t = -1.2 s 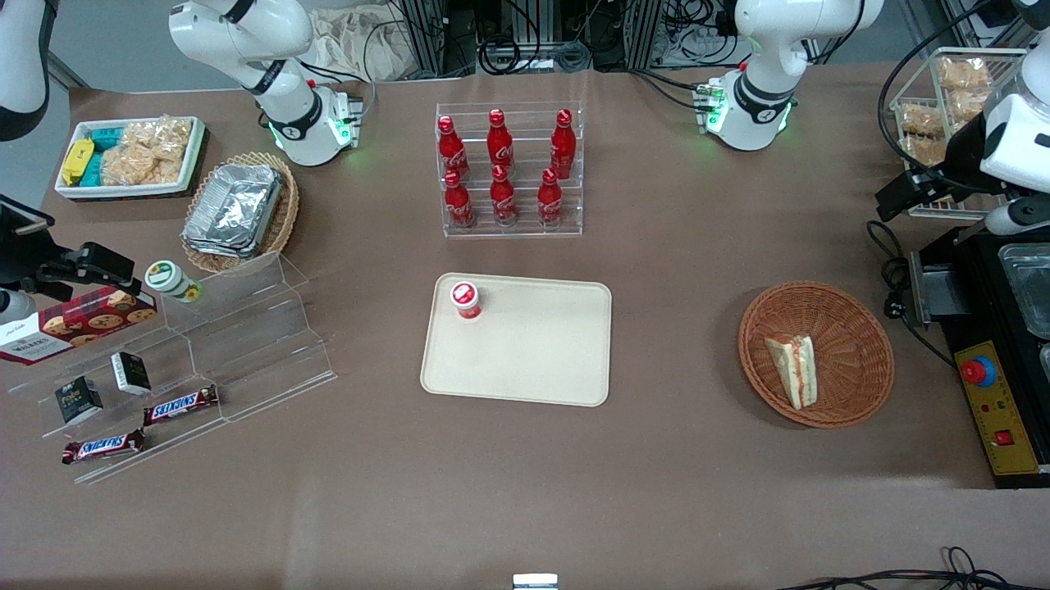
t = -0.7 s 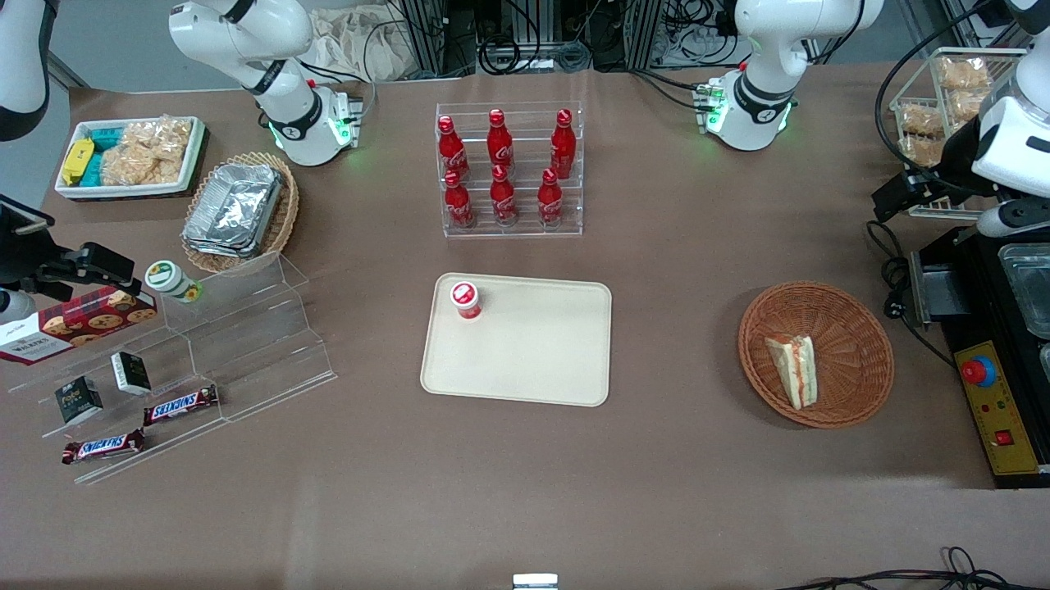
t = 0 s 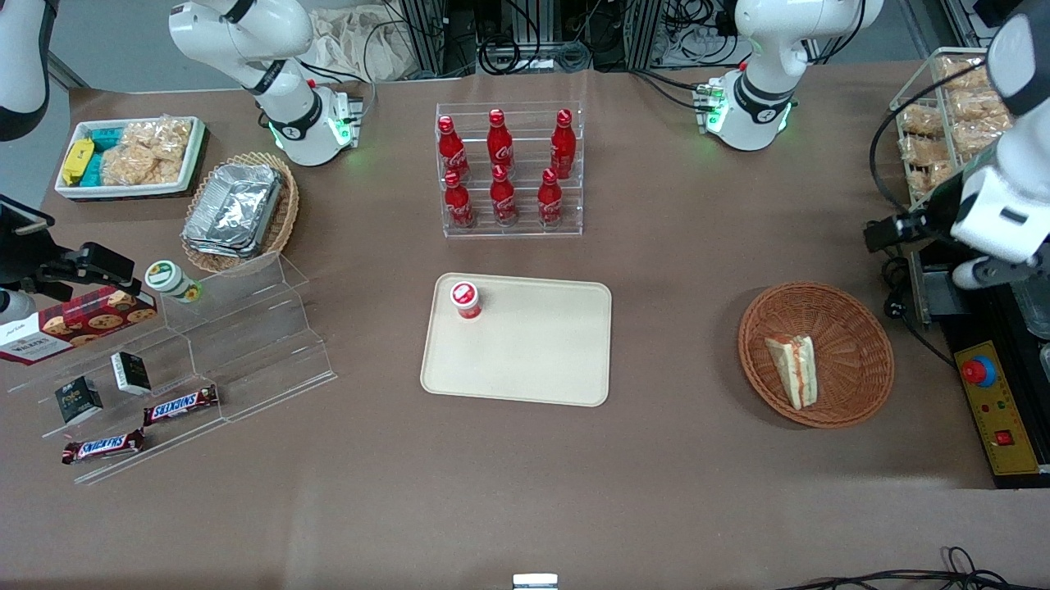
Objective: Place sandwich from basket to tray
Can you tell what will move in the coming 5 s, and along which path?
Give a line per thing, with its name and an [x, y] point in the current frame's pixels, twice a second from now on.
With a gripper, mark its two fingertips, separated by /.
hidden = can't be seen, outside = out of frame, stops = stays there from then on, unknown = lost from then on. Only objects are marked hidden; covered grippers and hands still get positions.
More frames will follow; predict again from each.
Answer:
wrapped triangular sandwich: [794, 369] [794, 369] [794, 369] [794, 369] [815, 361] [833, 321] [761, 300] [630, 307] hidden hidden hidden
gripper: [873, 259]/[935, 245] [829, 335]/[880, 319] [795, 364]/[838, 349] [782, 377]/[818, 362] [810, 366]/[820, 363] [839, 325]/[849, 323] [762, 254]/[772, 252] [613, 281]/[621, 278] [573, 330]/[579, 327] [574, 344]/[581, 341] [562, 357]/[599, 337]

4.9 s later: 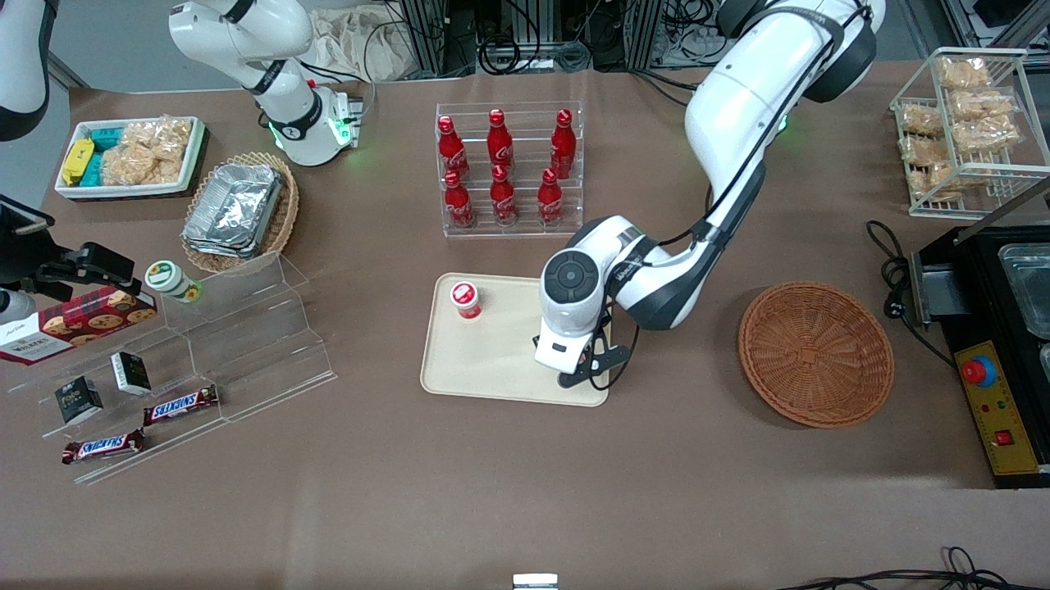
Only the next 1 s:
gripper: [562, 355]/[590, 341] [629, 329]/[676, 294] [776, 301]/[829, 266]

